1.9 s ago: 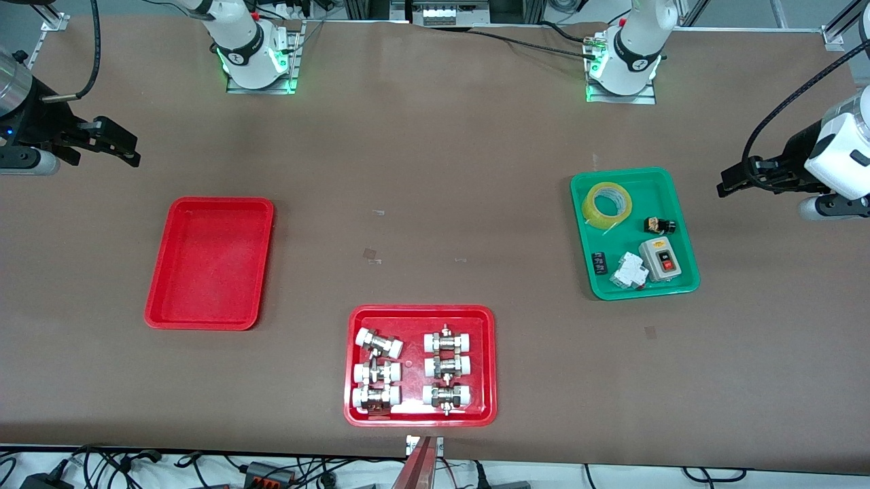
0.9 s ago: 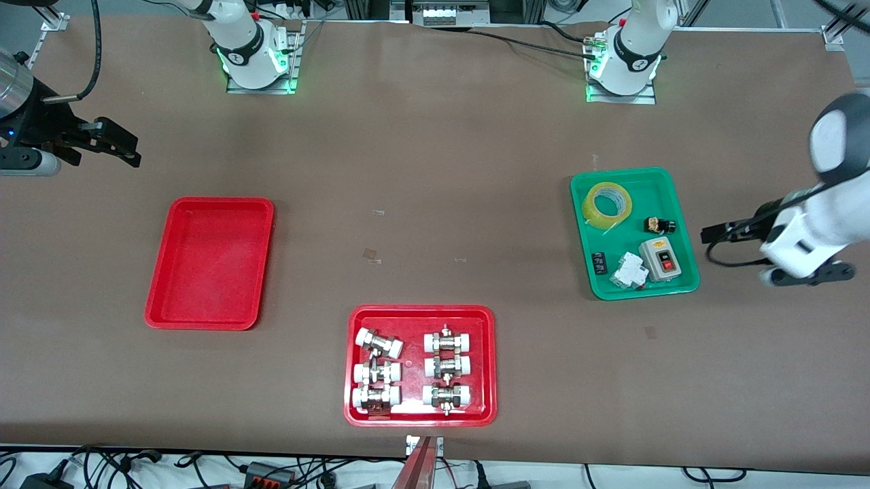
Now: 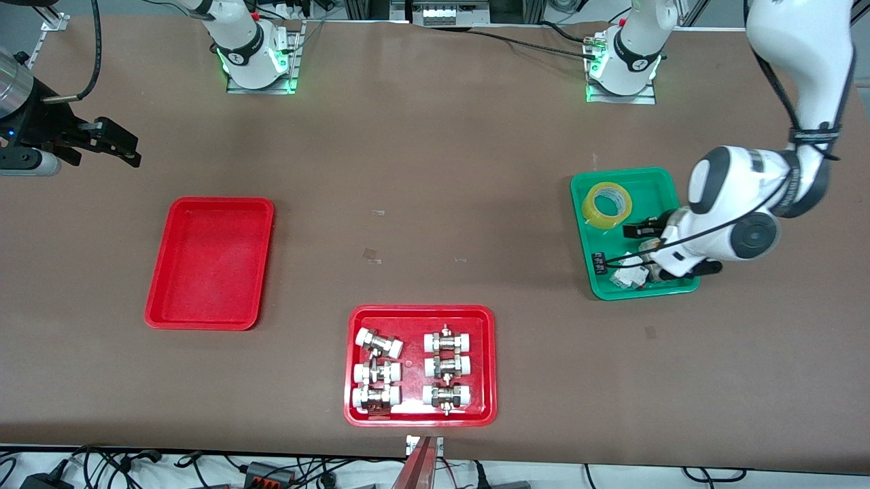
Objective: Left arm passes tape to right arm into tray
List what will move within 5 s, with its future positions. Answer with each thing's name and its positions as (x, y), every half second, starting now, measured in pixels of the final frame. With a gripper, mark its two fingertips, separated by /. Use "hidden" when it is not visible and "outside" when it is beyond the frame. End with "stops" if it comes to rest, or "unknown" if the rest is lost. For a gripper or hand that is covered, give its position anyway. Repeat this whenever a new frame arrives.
yellow tape roll: (608, 205) (608, 205) (608, 205) (608, 212) (609, 228) (610, 244) (549, 260) (456, 272) (377, 249) (355, 240) (349, 240)
robot's left gripper: (628, 228)/(665, 222) (613, 214)/(648, 206) (610, 207)/(643, 198) (618, 207)/(633, 202) (628, 212)/(636, 209) (639, 233)/(648, 230) (581, 256)/(589, 254) (472, 267)/(481, 265) (389, 245)/(397, 244) (367, 230)/(376, 229) (365, 236)/(374, 235)
robot's right gripper: (81, 161)/(136, 162) (81, 161)/(136, 162) (81, 161)/(136, 162) (81, 161)/(136, 162) (81, 161)/(136, 162) (81, 161)/(136, 163) (85, 165)/(138, 168) (91, 166)/(143, 168) (121, 168)/(168, 164) (211, 202)/(238, 186) (287, 234)/(314, 216)

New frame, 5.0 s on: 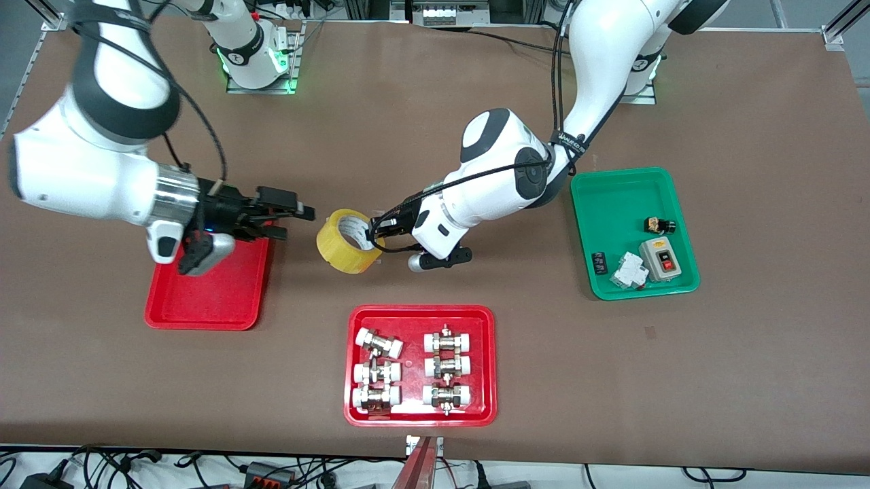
yellow tape roll: (349, 240) (344, 235) (343, 238) (343, 240) (318, 244) (255, 251) (221, 256) stops
robot's left gripper: (365, 236)/(374, 235) (360, 230)/(368, 229) (360, 231)/(369, 230) (358, 234)/(373, 233) (439, 266)/(474, 262) (616, 249)/(657, 238) (694, 235)/(743, 219) (687, 226)/(740, 214) (706, 190)/(757, 183) (719, 192)/(769, 183) (715, 193)/(766, 189)
robot's right gripper: (286, 234)/(313, 216) (313, 247)/(341, 230) (321, 247)/(339, 235) (321, 248)/(338, 237) (297, 254)/(313, 244) (206, 256)/(215, 249) (204, 252)/(212, 244) (185, 273)/(206, 252) (134, 270)/(168, 249) (125, 212)/(169, 201) (102, 178)/(152, 171)

